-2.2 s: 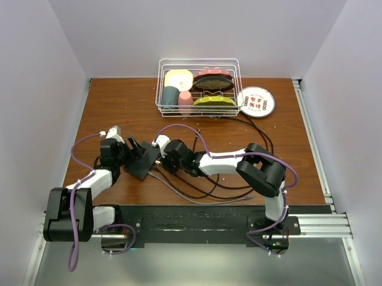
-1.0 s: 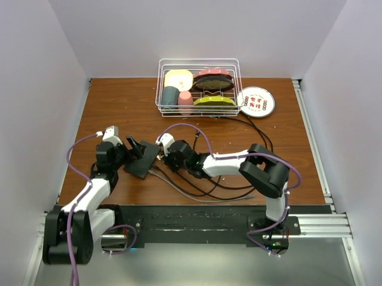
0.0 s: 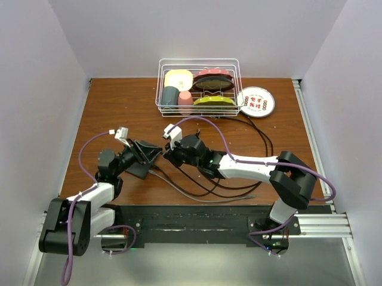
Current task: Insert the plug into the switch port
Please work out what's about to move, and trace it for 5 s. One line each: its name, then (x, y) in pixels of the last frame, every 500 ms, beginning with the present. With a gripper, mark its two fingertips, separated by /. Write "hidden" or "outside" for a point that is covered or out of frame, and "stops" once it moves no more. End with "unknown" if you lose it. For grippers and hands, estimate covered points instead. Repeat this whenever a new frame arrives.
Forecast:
robot's left gripper: (156, 146)/(161, 148) (161, 147)/(161, 147) (157, 145)/(157, 145) (157, 146)/(157, 146) (157, 146)/(157, 146) (157, 146)/(157, 146) (158, 146)/(158, 146) (157, 146)/(158, 146) (156, 146)/(160, 146) (143, 135)/(154, 132) (135, 147)/(146, 142)
robot's right gripper: (164, 156)/(164, 156) (163, 155)/(164, 153) (160, 157)/(169, 148) (159, 155)/(165, 149) (158, 155)/(162, 151) (156, 153)/(159, 150) (158, 152)/(159, 151) (158, 151)/(159, 149) (160, 150)/(160, 150) (165, 152)/(166, 152) (167, 158)/(167, 158)

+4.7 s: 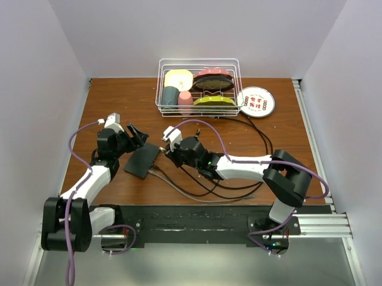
robot's left gripper: (135, 139)/(147, 135) (135, 148)/(145, 143) (138, 150)/(147, 147) stops
robot's right gripper: (167, 154)/(167, 154) (168, 165)/(168, 165) (169, 168)/(169, 168) (167, 168)/(167, 167) (166, 168)/(166, 168) stops

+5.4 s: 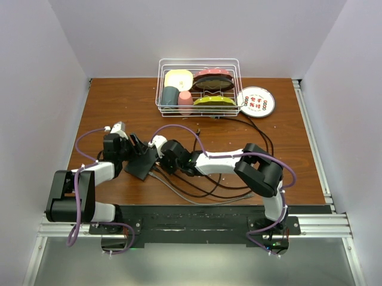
black network switch: (143, 161) (143, 161) (143, 161) (142, 161) (142, 161) (143, 159) (143, 157) (143, 154) (143, 153) (145, 156) (148, 159)
robot's left gripper: (137, 150)/(147, 147) (137, 150)/(147, 147) (137, 150)/(147, 147) (138, 150)/(147, 147) (139, 149)/(148, 147) (140, 148)/(148, 146) (142, 146)/(148, 144) (142, 143)/(148, 141) (143, 140)/(149, 139) (144, 144)/(151, 143) (137, 149)/(148, 145)
robot's right gripper: (163, 166)/(163, 166) (163, 166)/(163, 166) (163, 165)/(163, 165) (162, 166)/(162, 166) (162, 166)/(162, 166) (163, 164)/(163, 163) (163, 162)/(163, 162) (162, 159)/(162, 159) (162, 158)/(162, 158) (161, 161)/(163, 158) (159, 159)/(170, 147)

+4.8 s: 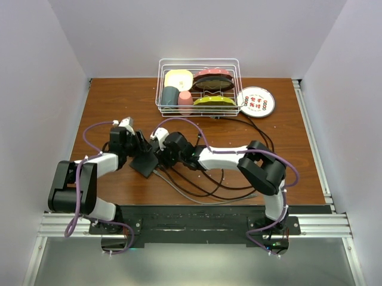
black cable with plug: (235, 154) (235, 154) (235, 154) (235, 154) (235, 152) (234, 155) (231, 157) (228, 157) stops
robot's left gripper: (141, 148)/(150, 146) (131, 145)/(147, 141) (130, 144)/(147, 141) (132, 145)/(148, 142) (132, 145)/(148, 142) (135, 147)/(151, 144) (147, 144)/(159, 144) (155, 145)/(163, 147) (160, 146)/(166, 148) (164, 145)/(165, 145) (164, 146)/(165, 146)
robot's right gripper: (159, 161)/(166, 155) (162, 155)/(178, 142) (184, 138)/(202, 132) (196, 143)/(205, 141) (193, 135)/(195, 135) (191, 140)/(191, 140) (182, 151)/(182, 151) (170, 158)/(170, 158) (168, 156)/(168, 156) (167, 156)/(167, 155) (166, 157)/(172, 150)

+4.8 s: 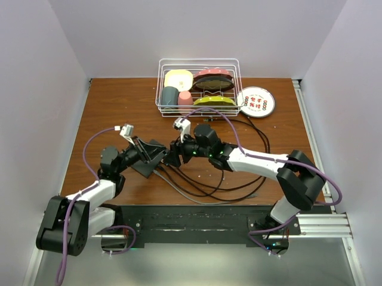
robot's left gripper: (164, 146)/(164, 146) (164, 147)/(165, 147) (165, 147)/(165, 147) (165, 147)/(165, 148) (165, 147)/(166, 148) (165, 148)/(166, 148) (166, 148)/(166, 149) (157, 140)/(166, 147) (145, 137)/(160, 136) (140, 147)/(153, 143) (140, 149)/(152, 146)
robot's right gripper: (164, 160)/(171, 153) (166, 155)/(170, 149) (165, 156)/(168, 150) (166, 155)/(167, 152) (165, 156)/(166, 154) (165, 156)/(165, 154) (165, 156)/(165, 156) (170, 156)/(170, 156) (185, 152)/(185, 151) (180, 159)/(180, 159) (177, 164)/(177, 164)

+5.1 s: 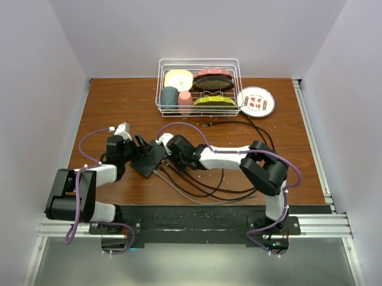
robot's left gripper: (141, 149)/(152, 146) (142, 150)/(151, 147) (143, 150)/(151, 148) (143, 150)/(151, 148) (144, 150)/(151, 148) (143, 149)/(156, 147) (148, 146)/(156, 144) (150, 145)/(154, 144) stops
robot's right gripper: (177, 164)/(177, 164) (175, 164)/(175, 163) (174, 162)/(174, 162) (174, 161)/(174, 161) (174, 161)/(174, 161) (174, 161)/(174, 161) (172, 160)/(173, 160) (173, 160)/(174, 160) stops

